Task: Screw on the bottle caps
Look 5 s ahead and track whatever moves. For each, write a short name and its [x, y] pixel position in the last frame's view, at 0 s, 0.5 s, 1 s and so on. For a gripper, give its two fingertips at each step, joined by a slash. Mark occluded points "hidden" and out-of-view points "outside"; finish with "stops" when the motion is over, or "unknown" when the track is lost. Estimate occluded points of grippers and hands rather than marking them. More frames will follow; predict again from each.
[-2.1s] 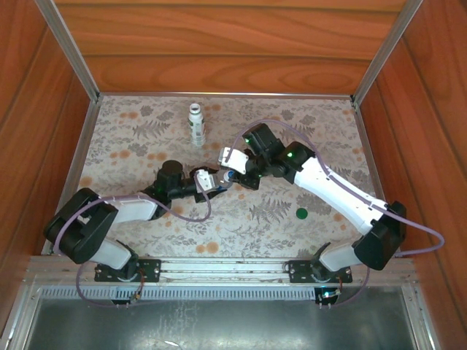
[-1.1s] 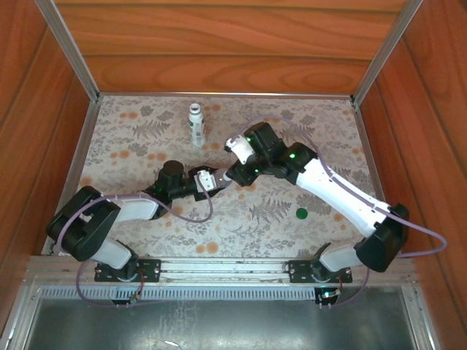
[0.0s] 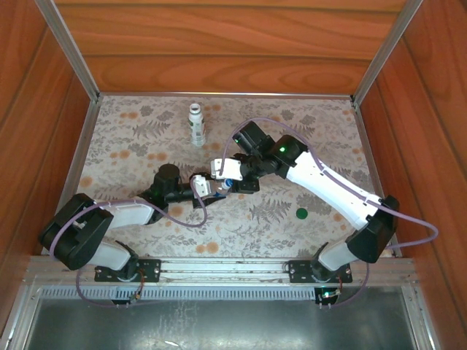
clear bottle with blue label: [223, 187] [223, 187] [222, 182] [221, 180] [222, 185] [222, 187] [222, 187] [222, 186] [221, 181] [220, 180] [230, 167]
blue and white cap: [228, 182] [227, 182] [227, 178] [227, 175] [226, 180] [226, 182] [226, 181] [226, 179] [227, 176] [226, 174] [231, 159]
robot's left gripper: [223, 180]/[225, 197] [223, 180]/[225, 196] [221, 171]/[225, 187] [221, 169]/[225, 185] [223, 180]/[226, 196] [224, 182]/[226, 198] [225, 182]/[226, 199] [224, 181]/[226, 197] [223, 174]/[226, 190] [223, 174]/[227, 189] [235, 166]/[237, 182]
robot's right gripper: [229, 192]/[228, 175] [228, 188]/[227, 179] [223, 179]/[228, 173] [220, 176]/[232, 170] [233, 186]/[239, 165] [228, 194]/[229, 173] [226, 189]/[226, 179] [225, 187]/[226, 179] [223, 179]/[229, 173] [221, 177]/[232, 170] [227, 177]/[240, 161]

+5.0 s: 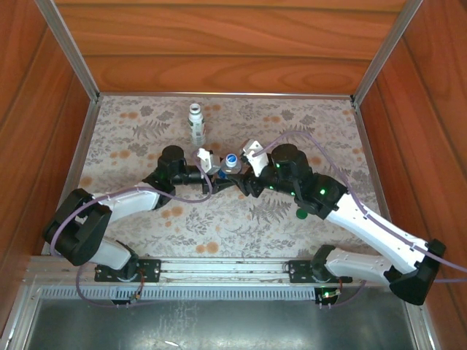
clear bottle with blue label: [230, 167] [229, 168] [230, 169] [233, 166] [244, 133] [242, 119] stops
blue and white cap: [231, 159] [231, 160] [232, 159] [236, 155] [247, 122] [243, 109] stops
robot's left gripper: [235, 166]/[237, 182] [236, 169]/[237, 185] [236, 169]/[237, 186] [221, 166]/[230, 191] [216, 168]/[228, 190] [217, 169]/[228, 191] [216, 168]/[227, 190] [201, 149]/[217, 166] [183, 129]/[205, 139] [180, 119]/[202, 127] [186, 113]/[206, 123]
robot's right gripper: [227, 177]/[240, 161] [221, 170]/[231, 158] [223, 165]/[229, 158] [230, 159]/[237, 153] [242, 126]/[249, 124] [238, 111]/[246, 109] [237, 112]/[251, 109] [243, 114]/[268, 108] [235, 144]/[256, 132] [216, 161]/[234, 145] [215, 159]/[233, 144]

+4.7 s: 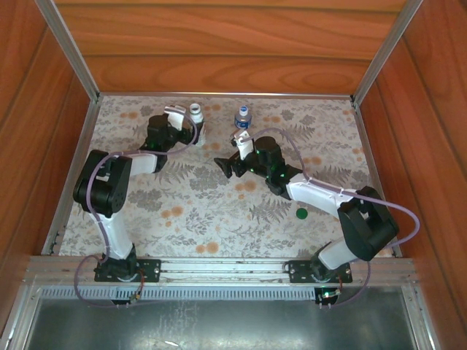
white bottle: [197, 125] [197, 125] [199, 128] [207, 139] [222, 162] [230, 178] stops
robot's left gripper: [181, 114]/[202, 124] [190, 113]/[206, 122] [195, 114]/[205, 121] [204, 125]/[213, 133] [223, 151]/[229, 163] [236, 167]/[239, 182] [235, 169]/[239, 186] [232, 168]/[238, 186] [232, 170]/[236, 186] [234, 171]/[237, 187] [235, 173]/[237, 186]
robot's right gripper: [215, 160]/[233, 144] [214, 160]/[233, 144] [215, 159]/[233, 144] [222, 167]/[241, 152] [243, 181]/[264, 165] [252, 199]/[272, 183] [270, 186]/[296, 182] [291, 193]/[316, 198] [294, 203]/[315, 212] [292, 207]/[313, 216] [295, 209]/[312, 217]

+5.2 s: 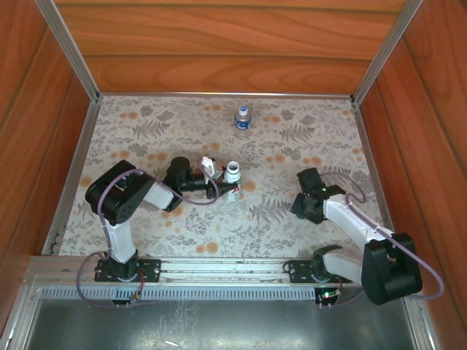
green cap: [301, 214] [301, 214] [298, 212] hidden hidden hidden hidden hidden [232, 166] stops
robot's right gripper: [297, 209]/[310, 216] [297, 211]/[307, 216] [293, 210]/[303, 214] [280, 197]/[291, 200] [268, 183]/[280, 184] [256, 164]/[269, 163] [237, 157]/[249, 155] [229, 165]/[241, 161] [228, 168]/[240, 164] stops

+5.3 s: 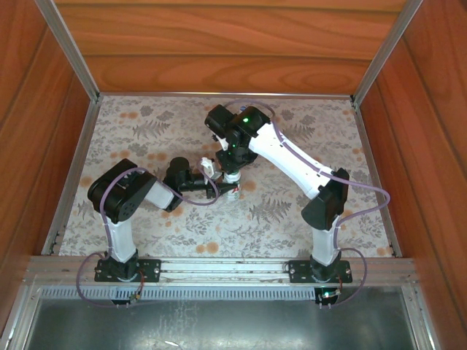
robot's right gripper: [228, 170]/[239, 165] [226, 171]/[240, 164] [224, 168]/[245, 158] [236, 161]/[245, 160] [232, 160]/[236, 160] [236, 163]/[238, 163] [235, 169]/[240, 169] [231, 159]/[238, 159] [236, 165]/[239, 165] [238, 174]/[249, 170] [241, 182]/[248, 162]

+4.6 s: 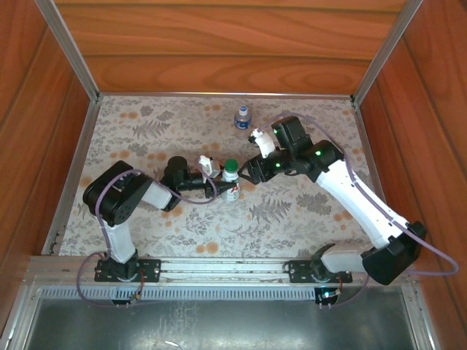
white bottle: [231, 182] [231, 186] [231, 189] [231, 189] [228, 185] [222, 178] [220, 174] [220, 176] [221, 181] [222, 185] [223, 189]
robot's left gripper: [233, 172]/[236, 184] [234, 176]/[235, 189] [234, 179]/[234, 192] [234, 180]/[234, 193] [230, 176]/[232, 188] [223, 167]/[229, 179] [222, 168]/[228, 180] [224, 169]/[229, 181] [225, 176]/[228, 190] stops
robot's right gripper: [239, 174]/[253, 166] [240, 183]/[245, 162] [232, 181]/[233, 160] [229, 180]/[229, 167] [227, 177]/[228, 166] [224, 166]/[232, 159] [224, 167]/[236, 163] [231, 170]/[245, 160] [239, 189]/[242, 171] [231, 194]/[230, 177] [231, 192]/[230, 178]

